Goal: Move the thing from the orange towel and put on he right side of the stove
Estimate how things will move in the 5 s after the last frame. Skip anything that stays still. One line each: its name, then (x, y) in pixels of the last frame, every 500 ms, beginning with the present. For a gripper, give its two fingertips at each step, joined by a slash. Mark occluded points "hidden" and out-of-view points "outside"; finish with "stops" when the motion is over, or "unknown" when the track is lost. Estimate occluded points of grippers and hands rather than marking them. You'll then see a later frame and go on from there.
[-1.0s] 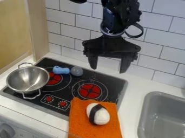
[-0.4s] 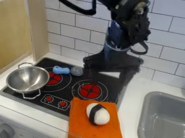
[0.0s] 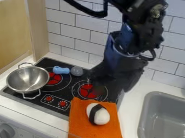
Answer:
white sushi toy with black band: (98, 114) (98, 114) (98, 114) (99, 113) (101, 112) (103, 101) (107, 82) (126, 71) (138, 74) (142, 83) (143, 87)
black robot gripper: (97, 96)/(126, 91) (100, 106)/(126, 98) (94, 123)/(122, 113) (95, 129)/(119, 121) (99, 128)/(116, 124) (100, 116)/(117, 113) (102, 95)/(119, 94) (120, 83)/(136, 82) (131, 84)/(145, 84) (135, 90)/(149, 91) (135, 94)/(151, 95)

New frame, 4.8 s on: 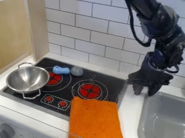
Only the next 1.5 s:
black robot gripper: (136, 95)/(150, 96) (134, 93)/(153, 94) (132, 87)/(155, 88) (130, 74)/(155, 73)

